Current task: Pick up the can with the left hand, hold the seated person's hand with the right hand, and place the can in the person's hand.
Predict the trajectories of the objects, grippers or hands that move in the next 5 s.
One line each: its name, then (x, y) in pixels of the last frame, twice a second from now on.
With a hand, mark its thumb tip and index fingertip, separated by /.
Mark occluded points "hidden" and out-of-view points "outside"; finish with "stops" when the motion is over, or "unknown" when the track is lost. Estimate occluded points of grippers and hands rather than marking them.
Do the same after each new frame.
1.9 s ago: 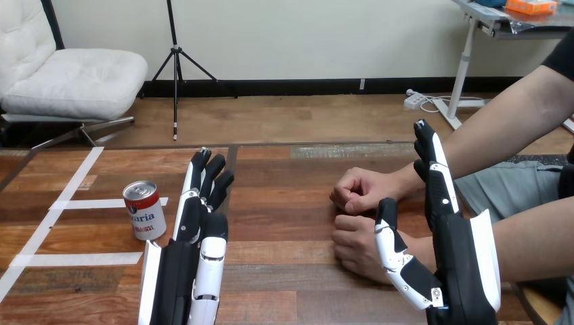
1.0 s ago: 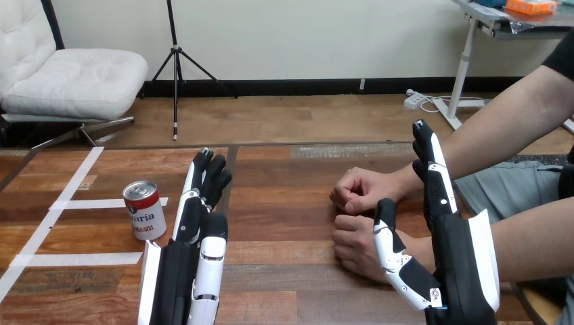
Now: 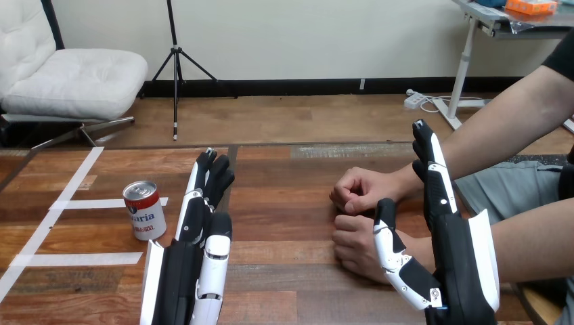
left robot hand: (222, 213)/(210, 149) (220, 211)/(197, 146) (219, 210)/(184, 143) (214, 205)/(163, 136) (206, 199)/(136, 127) (199, 193)/(109, 119) (188, 188)/(93, 117) (176, 183)/(80, 118) (164, 179)/(66, 119) (168, 180)/(81, 125) (172, 182)/(95, 131)

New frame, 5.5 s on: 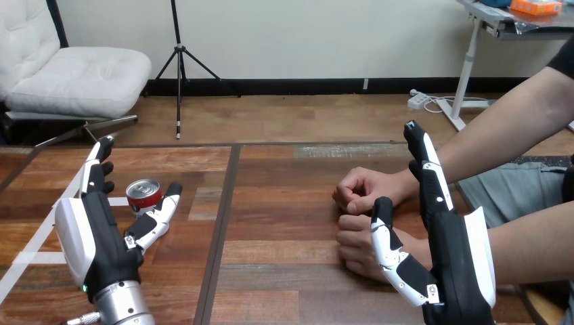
left robot hand: (177, 184)/(109, 137) (179, 183)/(114, 137) (180, 182)/(116, 137) (180, 182)/(116, 137) (181, 183)/(117, 137) (182, 182)/(119, 137) (183, 183)/(121, 138) (183, 185)/(123, 141) (184, 188)/(125, 144) (182, 189)/(123, 145) (179, 189)/(120, 146)
right robot hand: (383, 198)/(411, 122) (382, 198)/(409, 123) (382, 199)/(408, 123) (382, 199)/(407, 123) (382, 200)/(406, 124) (381, 201)/(404, 124) (382, 201)/(403, 125) (383, 201)/(403, 126) stops

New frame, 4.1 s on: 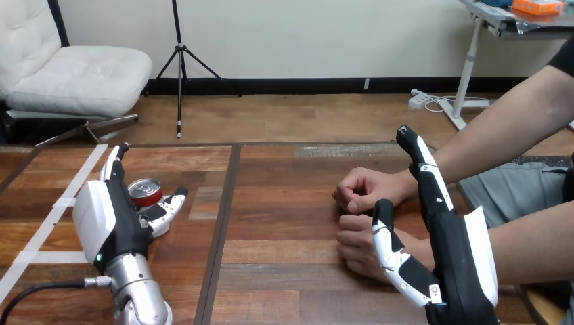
left robot hand: (184, 189)/(126, 145) (181, 189)/(122, 145) (179, 189)/(119, 146) (176, 184)/(116, 143) (178, 180)/(121, 141) (181, 180)/(130, 145) (183, 184)/(138, 154) (185, 186)/(140, 156) (186, 186)/(141, 156) (187, 188)/(143, 157) (191, 194)/(147, 162)
right robot hand: (384, 201)/(402, 127) (384, 202)/(401, 128) (384, 202)/(399, 129) (383, 202)/(398, 130) (382, 203)/(396, 131) (382, 203)/(395, 131) (381, 204)/(395, 132) (381, 206)/(393, 134) stops

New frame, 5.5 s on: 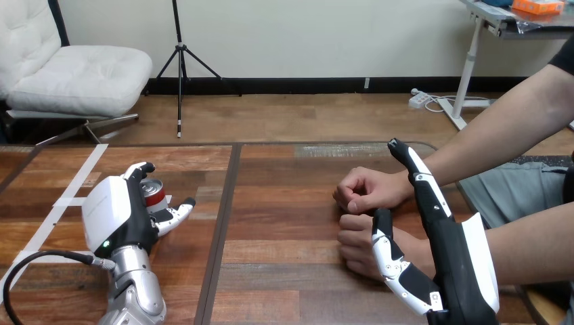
red and white can: (153, 207) (156, 212) (159, 216) (162, 216) (164, 215) (166, 209) (170, 207) (174, 206) (178, 204) (187, 200) (192, 202)
left robot hand: (192, 200)/(152, 167) (190, 201)/(155, 172) (187, 202)/(158, 177) (188, 201)/(160, 179) (191, 198)/(162, 178) (192, 194)/(162, 173) (196, 192)/(166, 171) (200, 191)/(169, 169) (205, 190)/(172, 167) (213, 186)/(179, 164) (218, 188)/(185, 165)
right robot hand: (382, 209)/(391, 140) (382, 209)/(391, 140) (381, 208)/(390, 139) (382, 208)/(391, 139) (383, 207)/(392, 138) (383, 207)/(393, 137) (383, 207)/(393, 137) (383, 209)/(394, 138) (384, 211)/(396, 139) (375, 241)/(385, 152) (414, 274)/(407, 173)

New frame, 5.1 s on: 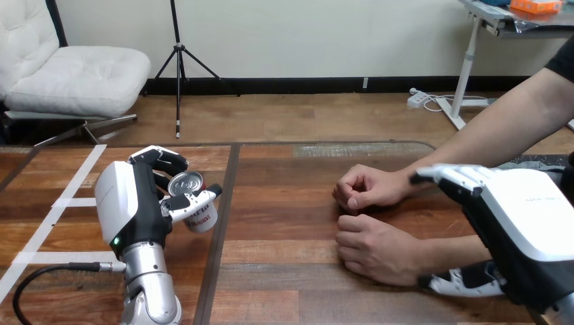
right robot hand: (422, 281)/(412, 178) (454, 303)/(435, 207) (476, 307)/(449, 220) (482, 309)/(452, 229) (485, 308)/(455, 235) (484, 307)/(453, 235) (478, 307)/(448, 236) (473, 306)/(445, 235) (468, 302)/(440, 232) (461, 297)/(435, 228) (457, 293)/(432, 226)

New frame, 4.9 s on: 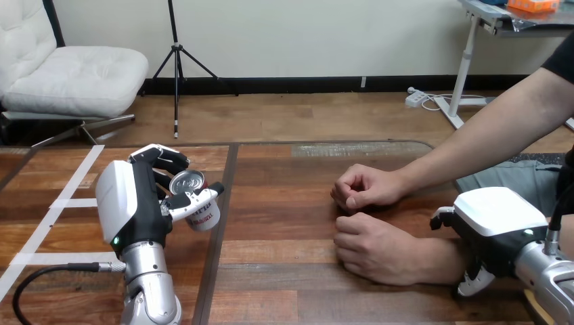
right robot hand: (457, 294)/(432, 226) (453, 290)/(430, 219) (451, 287)/(430, 215) (448, 286)/(430, 215) (447, 284)/(431, 216) (446, 283)/(432, 223) (446, 284)/(433, 231) (447, 285)/(433, 235) stops

